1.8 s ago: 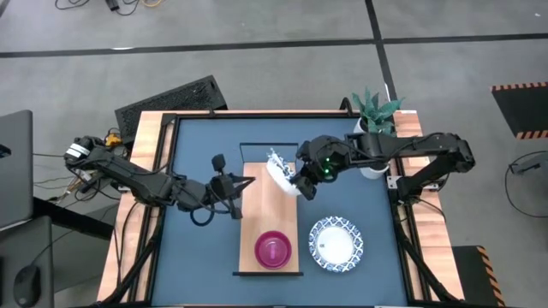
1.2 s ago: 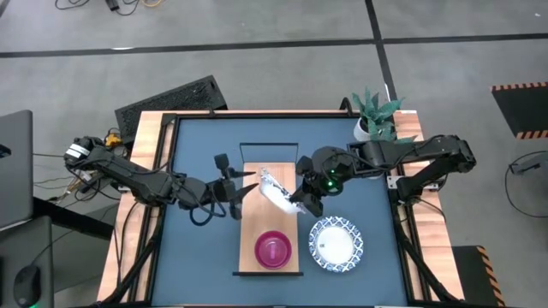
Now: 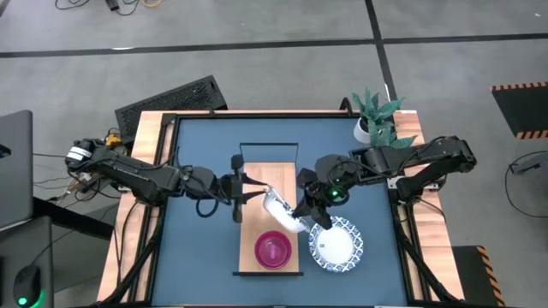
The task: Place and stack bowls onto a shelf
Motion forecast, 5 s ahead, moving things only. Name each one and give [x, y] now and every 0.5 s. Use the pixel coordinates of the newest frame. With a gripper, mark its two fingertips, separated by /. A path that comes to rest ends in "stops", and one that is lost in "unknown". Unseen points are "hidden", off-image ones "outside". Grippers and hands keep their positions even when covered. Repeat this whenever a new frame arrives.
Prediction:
blue and white patterned bowl: [285, 210] [280, 198] [273, 195] [264, 174] [259, 165] [259, 165] [259, 165] [260, 170] stops
blue and white patterned bowl: [287, 208] [283, 194] [283, 178] [297, 173] [315, 173] [319, 185] [321, 192] stops
robot's left gripper: [267, 186]/[267, 191] [263, 180]/[263, 180] [254, 181]/[254, 181] [240, 167]/[240, 167] [228, 155]/[228, 155] [228, 155]/[228, 155] [228, 155]/[228, 156] [231, 160]/[231, 160] stops
robot's right gripper: [292, 215]/[292, 214] [290, 201]/[290, 200] [288, 185]/[289, 184] [299, 180]/[299, 179] [325, 185]/[326, 185] [324, 195]/[326, 188] [320, 188]/[325, 175] [303, 170]/[307, 155] [288, 182]/[290, 166] [286, 176]/[287, 169] [287, 166]/[287, 166]

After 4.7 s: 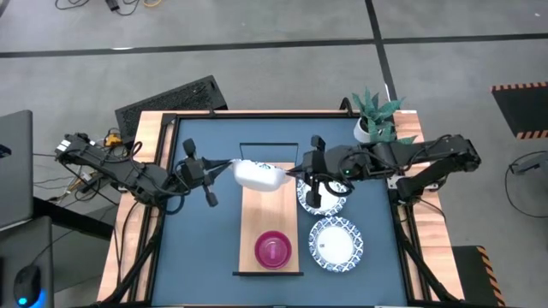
blue and white patterned bowl: [260, 175] [263, 168] [270, 177] [273, 178] [271, 179] [268, 183] [268, 185] [269, 189] [266, 192] stops
robot's left gripper: [231, 161]/[231, 161] [232, 163]/[233, 166] [225, 159]/[228, 168] [206, 146]/[209, 155] [206, 148]/[210, 156] [207, 149]/[211, 157] [207, 149]/[211, 157] [207, 149]/[211, 158] [207, 150]/[211, 158] [207, 151]/[211, 159] [215, 165]/[219, 172]
robot's right gripper: [286, 173]/[286, 173] [290, 162]/[290, 162] [297, 165]/[297, 165] [291, 176]/[291, 176] [286, 184]/[286, 184] [283, 194]/[283, 191] [285, 204]/[285, 201] [289, 208]/[289, 204] [298, 207]/[298, 195] [302, 205]/[303, 193] [278, 207]/[278, 195]

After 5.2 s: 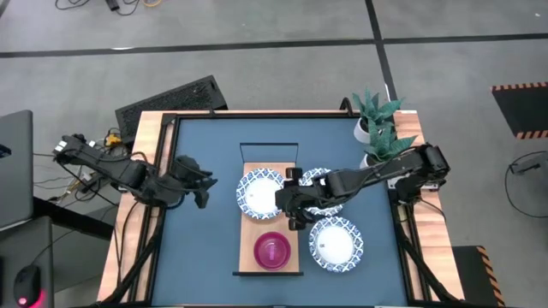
blue and white patterned bowl: [322, 192] [322, 192] [322, 192] [322, 192] [322, 192] [322, 192] [322, 192] [322, 191] [323, 190] [323, 184] [308, 168]
robot's left gripper: [214, 174]/[218, 180] [226, 199]/[227, 201] [236, 206]/[236, 207] [244, 199]/[244, 199] [239, 194]/[240, 194] [229, 182]/[231, 188] [227, 180]/[229, 188] stops
robot's right gripper: [278, 207]/[278, 195] [288, 205]/[288, 193] [294, 208]/[295, 196] [297, 207]/[298, 195] [314, 211]/[317, 200] [313, 219]/[317, 206] [310, 215]/[314, 203] [311, 217]/[314, 205] [314, 211]/[316, 204] [317, 198]/[317, 197] [305, 186]/[305, 186]

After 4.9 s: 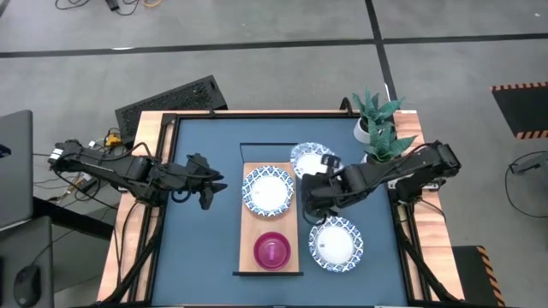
blue and white patterned bowl: [268, 191] [268, 191] [268, 190] [269, 189] [270, 185] [270, 184] [270, 184] stops
blue and white patterned bowl: [316, 165] [277, 181] [274, 183] [271, 186] [271, 184] [271, 183] [271, 183] [270, 181] stops
robot's right gripper: [312, 182]/[313, 182] [287, 201]/[287, 200] [280, 208]/[280, 207] [279, 210]/[279, 209] [279, 205]/[278, 202] [281, 207]/[277, 196] [276, 215]/[275, 209] [274, 211]/[274, 211] [270, 216]/[270, 216] [272, 205]/[272, 205] [289, 204]/[289, 203]

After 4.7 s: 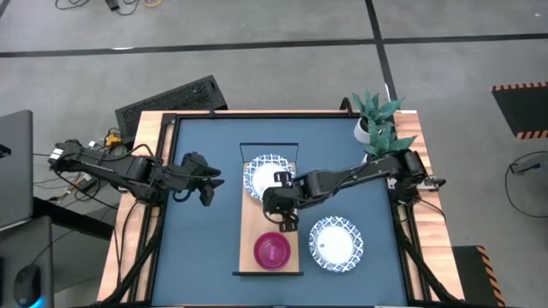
robot's right gripper: [273, 206]/[273, 205] [312, 220]/[312, 217] [328, 270]/[332, 259] [334, 273]/[336, 262] [332, 268]/[333, 259] [329, 272]/[330, 263] [327, 269]/[328, 261] [327, 269]/[328, 261] [329, 269]/[330, 261] [329, 273]/[330, 265] [329, 269]/[329, 268]

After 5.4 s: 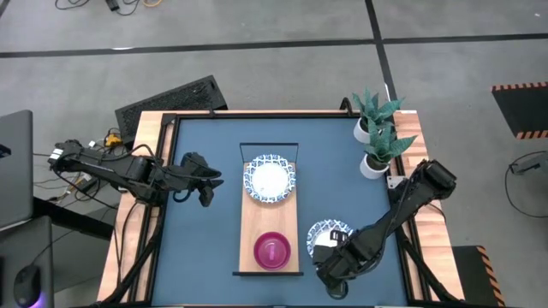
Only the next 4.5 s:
blue and white patterned bowl: [333, 245] [330, 218] [295, 175] [280, 177] [271, 178] stops
robot's right gripper: [328, 269]/[328, 269] [327, 240]/[327, 240] [302, 202]/[302, 202] [280, 196]/[280, 196] [277, 195]/[277, 194] [278, 196]/[276, 191] [298, 214]/[299, 204] [323, 264]/[325, 253] [320, 268]/[323, 258] [322, 265]/[322, 265]

